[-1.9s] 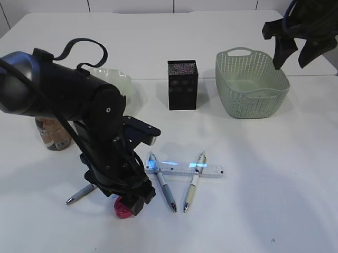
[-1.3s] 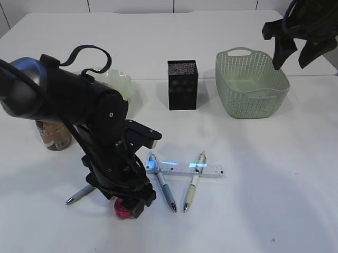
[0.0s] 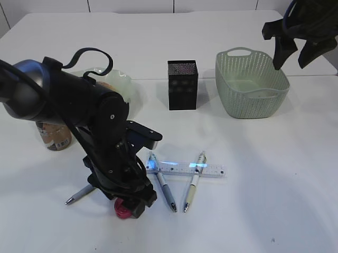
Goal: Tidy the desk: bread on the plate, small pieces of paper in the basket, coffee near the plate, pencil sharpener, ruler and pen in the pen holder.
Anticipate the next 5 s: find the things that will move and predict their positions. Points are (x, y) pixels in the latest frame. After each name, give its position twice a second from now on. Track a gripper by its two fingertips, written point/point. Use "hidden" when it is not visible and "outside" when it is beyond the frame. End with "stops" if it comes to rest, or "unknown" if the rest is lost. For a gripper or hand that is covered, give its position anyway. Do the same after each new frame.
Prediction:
pink pencil sharpener: (124, 208) (122, 208) (121, 208) (119, 194) (117, 181) (147, 121) (176, 75) hidden hidden hidden hidden
robot's left gripper: (118, 198)/(139, 212) (121, 200)/(136, 209) (122, 201)/(135, 209) (116, 201)/(129, 209) (116, 179)/(130, 187) (146, 115)/(159, 121) (173, 63)/(186, 69) (181, 43)/(194, 48) (184, 44)/(196, 49) (175, 44)/(188, 45) (178, 48)/(190, 49)

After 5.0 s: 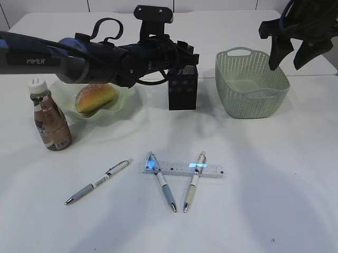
robot's left gripper: (178, 49)/(190, 50) (179, 55)/(190, 56) (172, 53)/(183, 54) (172, 60)/(183, 61) (172, 63)/(183, 64) (178, 60)/(189, 61) (180, 61)/(191, 61) (179, 56)/(194, 57) (180, 55)/(197, 57) (169, 53)/(186, 57) (145, 47)/(163, 51)
robot's right gripper: (273, 67)/(295, 67) (273, 67)/(295, 67) (273, 67)/(295, 67) (273, 67)/(295, 67) (273, 67)/(295, 67) (273, 67)/(295, 67) (273, 67)/(295, 67) (273, 67)/(295, 67) (273, 67)/(295, 67) (272, 67)/(294, 67) (264, 67)/(285, 68)

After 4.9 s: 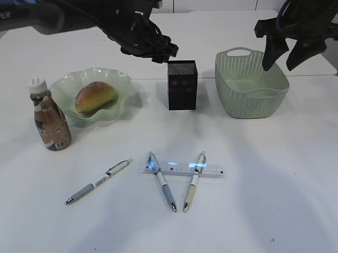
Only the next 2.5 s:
robot's left gripper: (149, 52)/(167, 56) (118, 38)/(138, 42) (100, 38)/(122, 40) (84, 22)/(106, 24) (72, 40)/(91, 44) (52, 36)/(73, 41)
robot's right gripper: (267, 67)/(289, 68) (257, 67)/(277, 67) (246, 68)/(265, 69) (223, 67)/(243, 65) (222, 91)/(242, 87) (222, 91)/(242, 87)

